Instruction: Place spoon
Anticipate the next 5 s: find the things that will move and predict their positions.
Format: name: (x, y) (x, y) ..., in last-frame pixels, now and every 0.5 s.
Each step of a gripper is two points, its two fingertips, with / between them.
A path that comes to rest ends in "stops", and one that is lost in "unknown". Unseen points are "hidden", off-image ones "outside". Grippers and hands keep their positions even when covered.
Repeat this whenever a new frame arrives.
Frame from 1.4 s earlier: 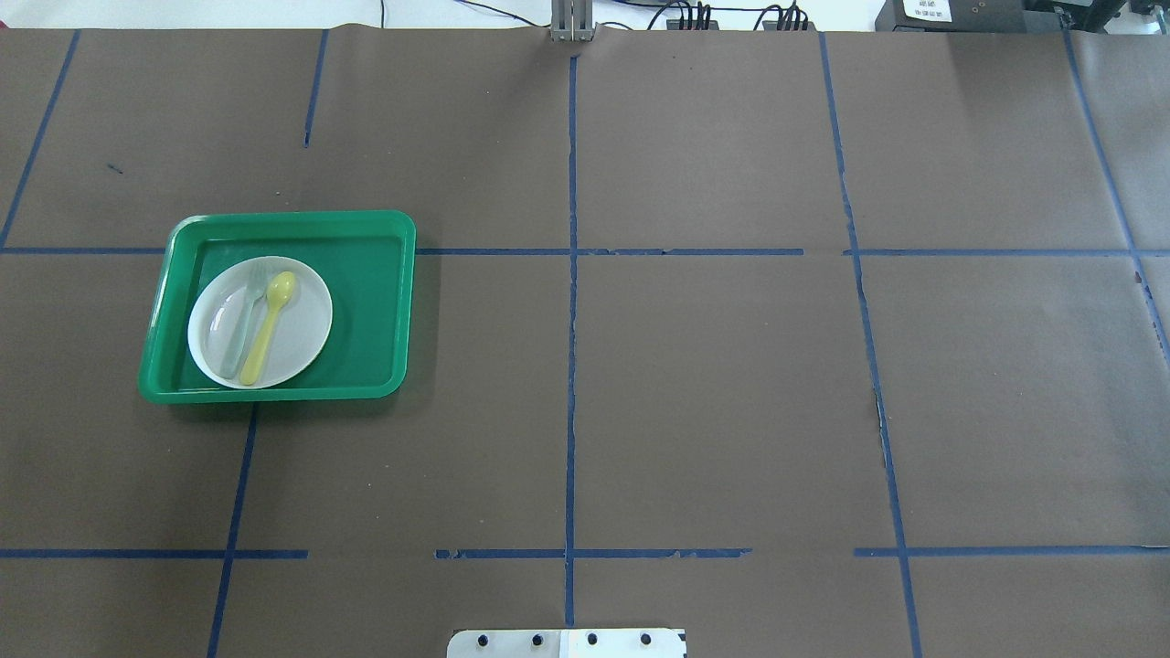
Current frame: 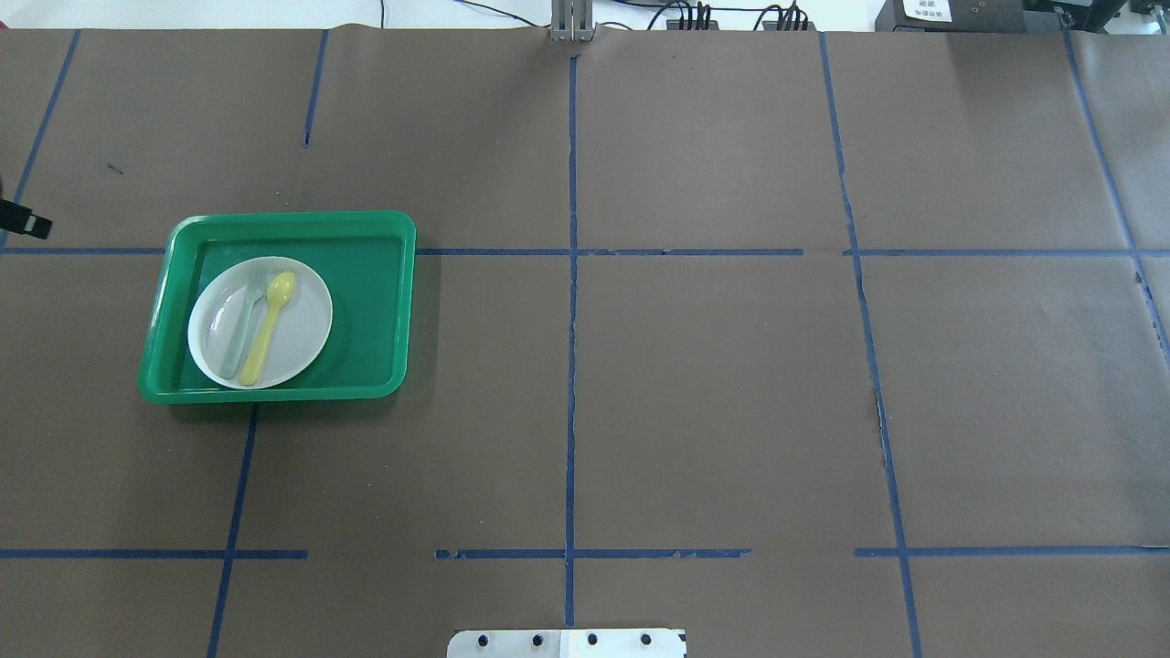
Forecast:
robot's left gripper: outside/(35, 228) (160, 243)/(223, 261) (232, 285)/(281, 297) (247, 303)/(285, 312) (249, 313)/(287, 322) (248, 316)/(286, 325) (252, 317)/(285, 325) (251, 320)/(282, 327) (253, 322)/(277, 328) stops

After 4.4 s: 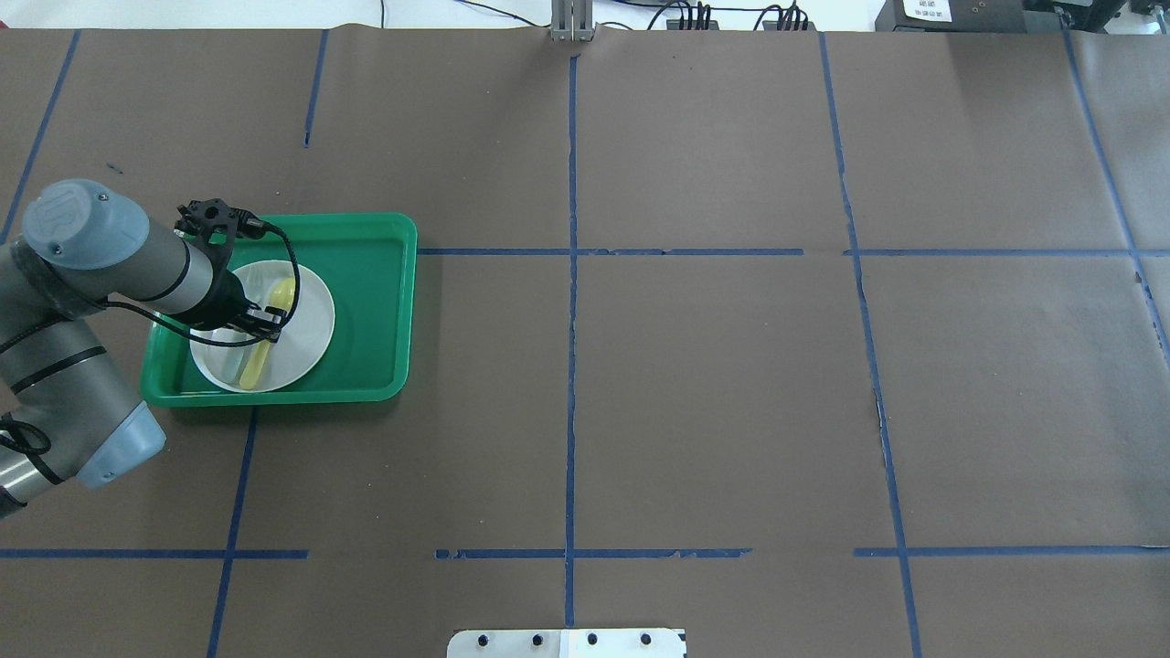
yellow plastic spoon: (269, 331) (265, 323) (289, 297) (344, 303) (375, 320) stops
robot's left gripper: (263, 330)/(273, 333) (263, 332)/(274, 333) (278, 298)/(290, 297) (346, 298)/(357, 296) (366, 323)/(379, 321) (326, 306)/(388, 297) (212, 237)/(288, 238) outside/(33, 218) outside outside outside

